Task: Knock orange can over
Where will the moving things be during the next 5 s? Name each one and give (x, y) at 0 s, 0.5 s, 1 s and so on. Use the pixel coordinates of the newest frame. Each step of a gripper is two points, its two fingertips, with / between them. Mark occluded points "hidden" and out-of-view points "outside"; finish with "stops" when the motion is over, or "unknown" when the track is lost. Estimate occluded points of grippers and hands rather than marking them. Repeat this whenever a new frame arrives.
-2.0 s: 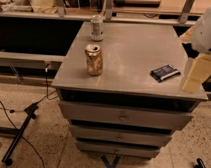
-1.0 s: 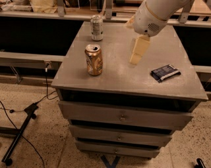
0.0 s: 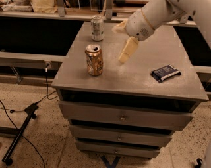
robot gripper: (119, 64)/(112, 30) (112, 66)/(105, 34) (108, 68)/(102, 36) (106, 76)/(100, 46) (104, 80)/(98, 51) (102, 82)/(97, 53) (100, 84)/(96, 55) (98, 84)/(94, 56) (97, 85)/(93, 56) (95, 84)/(92, 57) (91, 81)/(90, 60)

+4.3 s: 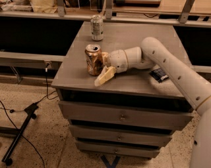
orange soda can: (94, 60) (94, 60) (94, 60) (92, 59) (90, 51) (88, 37) (87, 34) (87, 38) (93, 40) (102, 42) (111, 43)
robot gripper: (96, 85)/(93, 56) (92, 82)/(90, 59) (89, 79)/(89, 61) (87, 75)/(87, 62) (87, 67)/(87, 56) (89, 56)/(89, 45) (91, 53)/(90, 41) (92, 55)/(91, 42) (99, 55)/(98, 43) (108, 55)/(108, 43) (117, 55)/(117, 43)

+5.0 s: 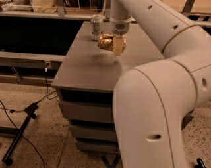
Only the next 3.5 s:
orange soda can: (111, 43) (113, 47) (114, 51) (113, 54) (112, 56) stops
robot gripper: (117, 55)/(117, 43) (119, 59)/(118, 47) (120, 63)/(120, 52) (120, 66)/(120, 50) (120, 69)/(120, 48) (120, 70)/(120, 45) (125, 66)/(117, 37) (132, 61)/(118, 28)

